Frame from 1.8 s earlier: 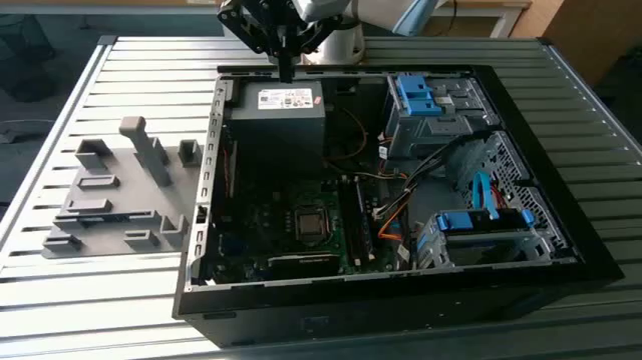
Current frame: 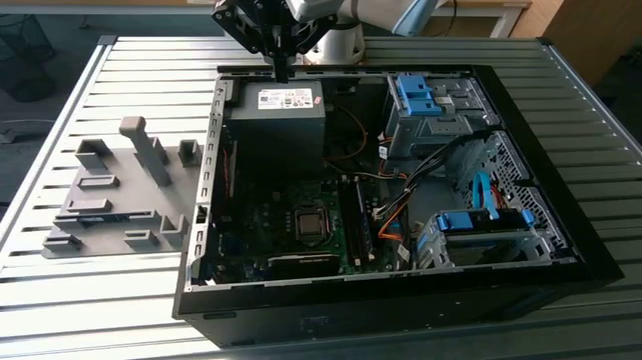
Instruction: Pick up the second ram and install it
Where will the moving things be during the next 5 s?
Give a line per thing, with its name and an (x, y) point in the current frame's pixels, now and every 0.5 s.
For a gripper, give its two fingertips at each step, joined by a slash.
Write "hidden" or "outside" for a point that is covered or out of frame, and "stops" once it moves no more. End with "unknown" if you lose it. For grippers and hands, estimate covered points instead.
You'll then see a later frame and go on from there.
gripper: (281, 86)/(280, 86) (279, 87)/(278, 87) (276, 87)/(276, 87) (274, 87)/(274, 87) (271, 87)/(271, 87) (268, 87)/(268, 87) (266, 88)/(265, 88) (263, 88)/(263, 88) (261, 88)/(261, 88) stops

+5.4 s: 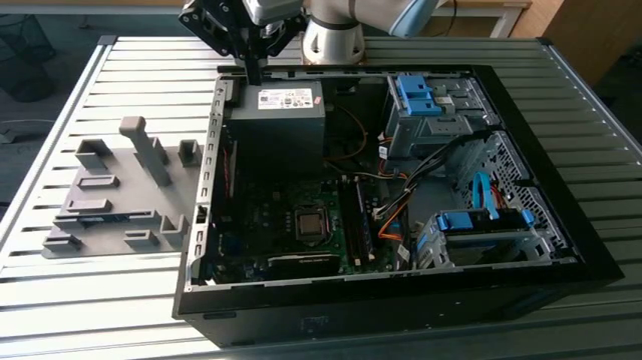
gripper: (255, 89)/(254, 89) (252, 89)/(251, 89) (249, 89)/(248, 89) (246, 90)/(246, 90) (245, 90)/(244, 90) (244, 90)/(243, 90) stops

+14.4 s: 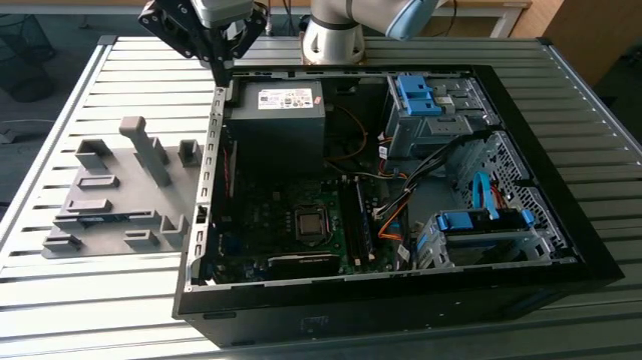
gripper: (222, 91)/(222, 91) (221, 91)/(221, 91) (220, 91)/(220, 91) (219, 91)/(219, 91) (218, 91)/(218, 91) (217, 91)/(216, 91) (216, 91)/(215, 91) (214, 91)/(214, 91) stops

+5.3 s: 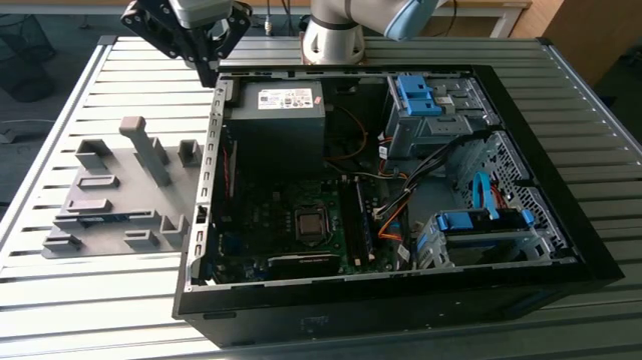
gripper: (209, 92)/(208, 92) (207, 92)/(207, 92) (206, 92)/(206, 92) (205, 92)/(204, 92) (204, 92)/(203, 92) (202, 92)/(202, 92) (200, 92)/(200, 92) (196, 92)/(195, 92) (191, 92)/(191, 92) (187, 92)/(187, 92) (184, 93)/(184, 93)

